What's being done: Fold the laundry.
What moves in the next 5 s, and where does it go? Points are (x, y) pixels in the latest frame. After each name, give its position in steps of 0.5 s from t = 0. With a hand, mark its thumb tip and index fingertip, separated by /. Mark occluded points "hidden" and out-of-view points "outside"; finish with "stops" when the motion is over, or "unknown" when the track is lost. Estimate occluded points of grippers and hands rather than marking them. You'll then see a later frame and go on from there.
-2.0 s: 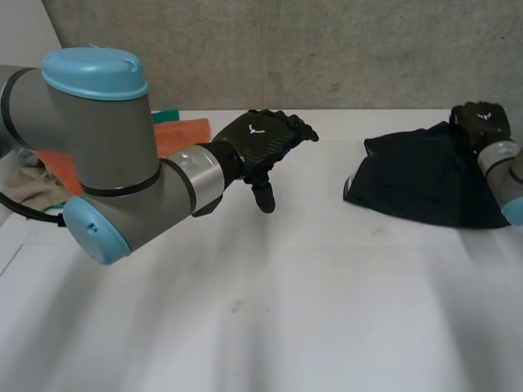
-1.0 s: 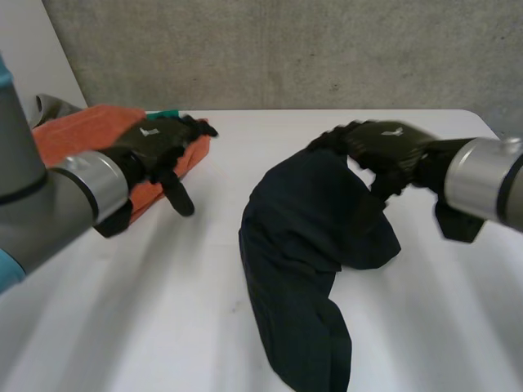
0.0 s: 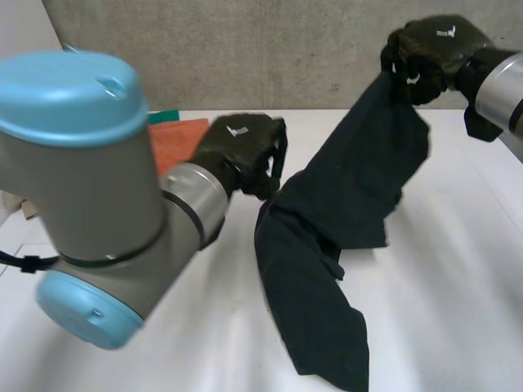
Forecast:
dark navy shorts: (335, 222) (288, 249) (287, 255) (288, 250) (289, 240) (290, 229) (264, 206) (221, 176) (185, 169) (185, 228) (210, 184)
left black robot hand: (268, 193)/(276, 183) (207, 194)/(216, 157) (244, 239)/(261, 183) (282, 290)/(302, 261) (246, 260)/(270, 207) (210, 230)/(238, 154) outside outside outside (172, 97)/(187, 77) (153, 106)/(167, 84)
right black robot hand: (403, 98)/(387, 80) (315, 156)/(295, 118) (341, 196)/(317, 134) (345, 226)/(328, 181) (349, 202)/(326, 147) (352, 179)/(324, 113) outside outside outside (275, 291)/(256, 229) (302, 200)/(291, 180)

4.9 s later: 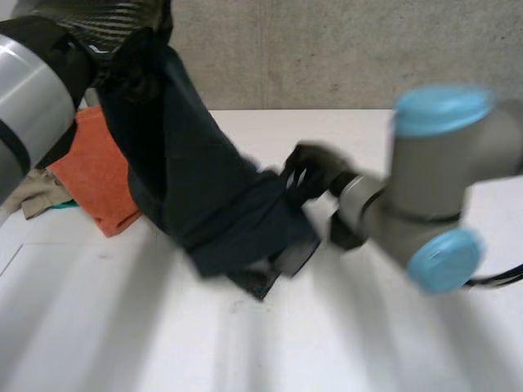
dark navy shorts: (200, 178) (251, 206) (282, 217) (283, 204) (278, 193) (261, 210) (243, 228) (236, 243) (237, 245) (247, 227) (257, 240)
left black robot hand: (147, 88)/(162, 65) (175, 175)/(186, 156) (196, 216)/(206, 199) (200, 196)/(210, 179) (193, 178)/(202, 159) (176, 160)/(184, 128) (159, 143)/(167, 96) (150, 147)/(162, 83) (184, 304)/(208, 231) (207, 272)/(224, 240) (198, 239)/(212, 222)
right black robot hand: (293, 200)/(284, 185) (342, 200)/(317, 160) (366, 248)/(331, 187) (348, 274)/(322, 222) (330, 215)/(316, 192) (319, 219)/(303, 180) (308, 223)/(289, 167) (336, 222)/(303, 146) (353, 253)/(322, 212) (378, 225)/(362, 206) (381, 243)/(353, 202)

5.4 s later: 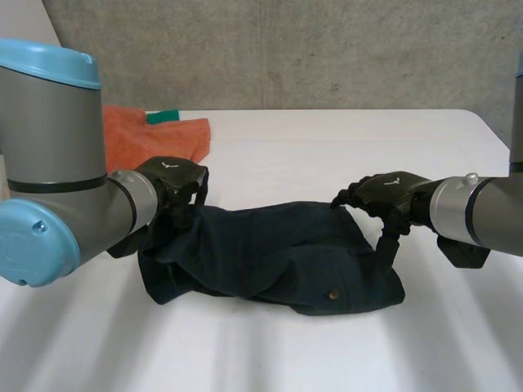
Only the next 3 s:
dark navy shorts: (266, 257) (268, 238) (271, 219) (274, 200) (275, 203) (275, 206) (276, 208)
left black robot hand: (185, 224)/(199, 211) (188, 225)/(205, 199) (192, 227)/(211, 188) (196, 229)/(217, 176) (193, 233)/(212, 193) (189, 238)/(206, 210) (186, 242)/(201, 224)
right black robot hand: (378, 269)/(333, 204) (372, 268)/(334, 212) (366, 266)/(334, 219) (360, 264)/(335, 227) (366, 270)/(340, 235) (372, 277)/(346, 243) (378, 283)/(350, 249)

